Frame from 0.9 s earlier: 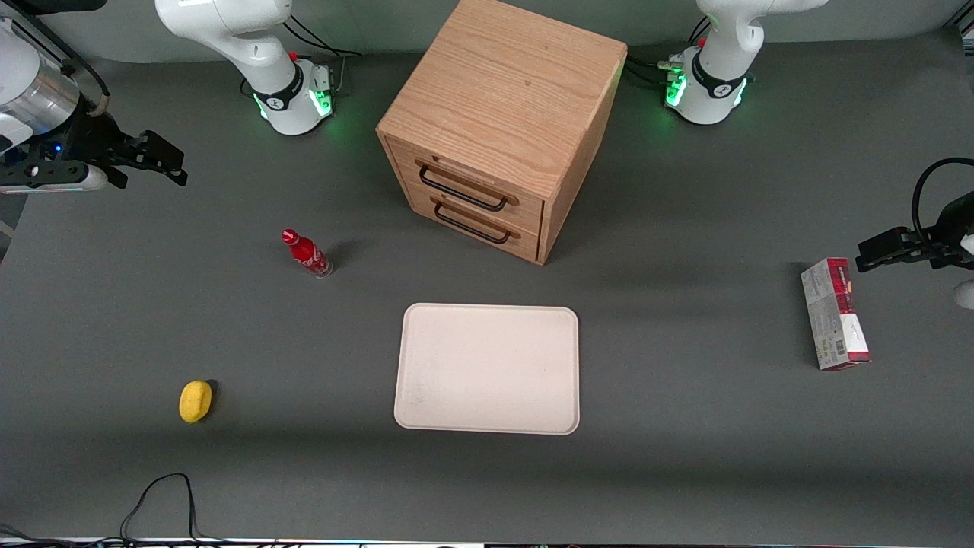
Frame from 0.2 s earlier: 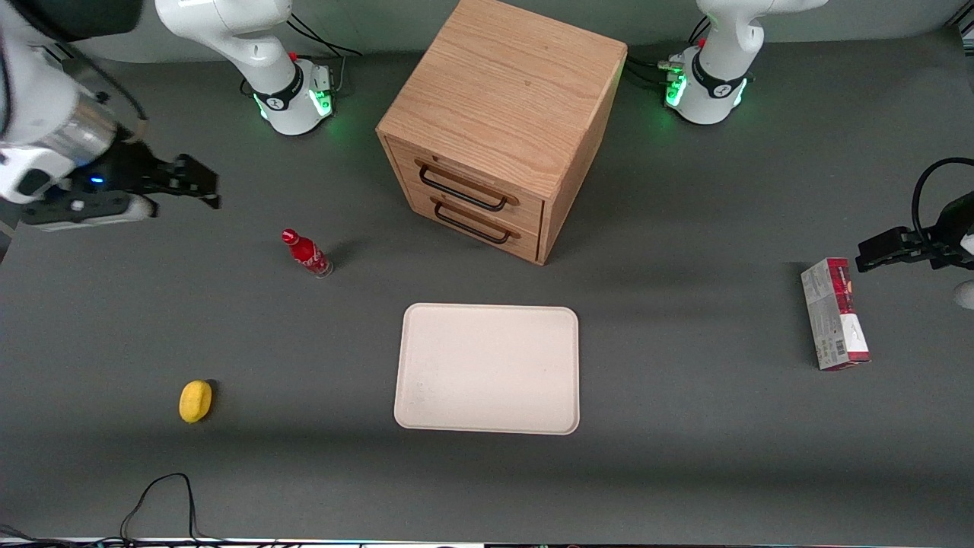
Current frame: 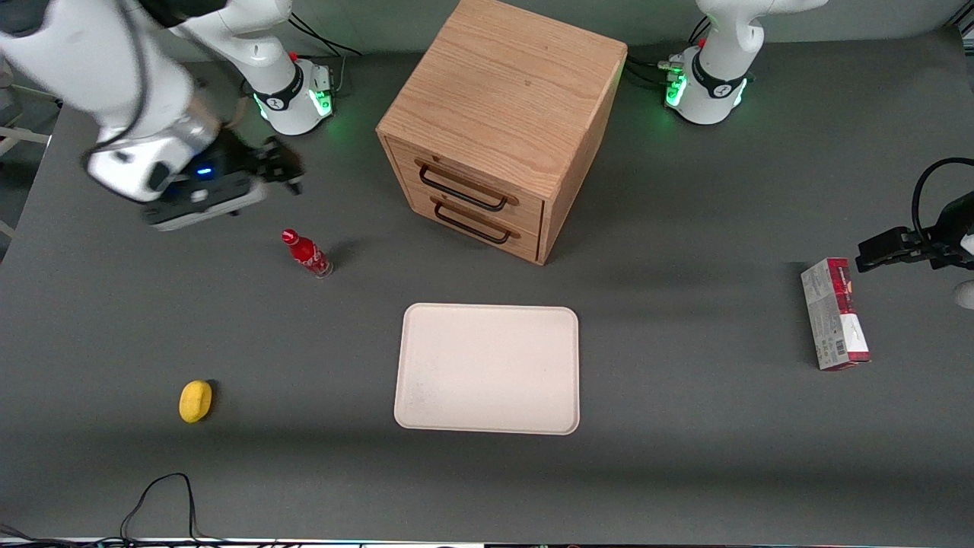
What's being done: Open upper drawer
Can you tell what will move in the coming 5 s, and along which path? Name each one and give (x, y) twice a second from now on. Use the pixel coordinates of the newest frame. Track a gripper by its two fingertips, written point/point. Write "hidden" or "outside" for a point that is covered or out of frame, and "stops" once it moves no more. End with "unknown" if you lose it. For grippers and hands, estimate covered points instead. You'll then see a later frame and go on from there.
upper wooden drawer with black handle: (492, 131) (492, 131) (492, 131) (492, 131) (492, 131) (490, 133) (469, 173) (448, 214) (436, 236) (432, 243) (432, 244)
gripper: (231, 210)/(289, 192) (369, 177)/(407, 131) (408, 195)/(434, 147) (431, 218)/(454, 174) (435, 224)/(456, 181) (436, 237)/(456, 196) (426, 266)/(447, 223) (384, 327)/(405, 283) (362, 353)/(385, 307) (285, 351)/(321, 302) (128, 269)/(182, 244)

